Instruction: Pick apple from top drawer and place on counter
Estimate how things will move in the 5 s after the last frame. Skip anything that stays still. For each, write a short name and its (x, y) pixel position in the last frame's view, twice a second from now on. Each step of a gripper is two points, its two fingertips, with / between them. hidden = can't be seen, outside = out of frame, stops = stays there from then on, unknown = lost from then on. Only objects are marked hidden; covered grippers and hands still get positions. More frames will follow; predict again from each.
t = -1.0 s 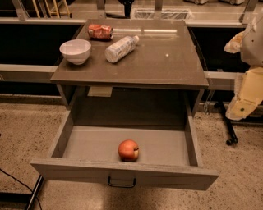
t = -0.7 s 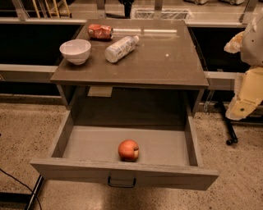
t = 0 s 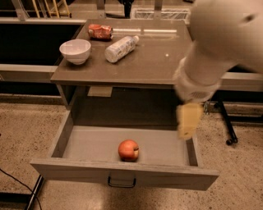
red apple: (129, 151) (129, 151) (129, 151) (129, 151) (129, 151) (129, 151) (130, 152) (129, 153) (127, 147) (124, 113) (122, 97)
robot gripper: (184, 138)/(176, 84) (178, 165)/(167, 110) (175, 164)/(158, 112) (161, 156)/(130, 113) (153, 155)/(115, 123) (148, 156)/(116, 133) (142, 157)/(120, 144) (141, 158)/(119, 145) (139, 151)/(117, 137) (136, 119)/(115, 105) (134, 103)/(113, 88)

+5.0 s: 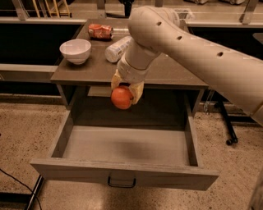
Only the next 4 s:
red apple: (122, 97) (125, 91) (134, 76) (137, 62) (137, 55) (138, 45) (138, 37) (132, 47) (127, 56)
robot gripper: (134, 103)/(113, 88) (137, 96)/(115, 82) (148, 80)/(123, 66) (151, 65)/(126, 52) (149, 56)/(126, 46) (150, 47)/(128, 38) (151, 40)/(129, 30) (152, 52)/(120, 38) (154, 64)/(112, 47)

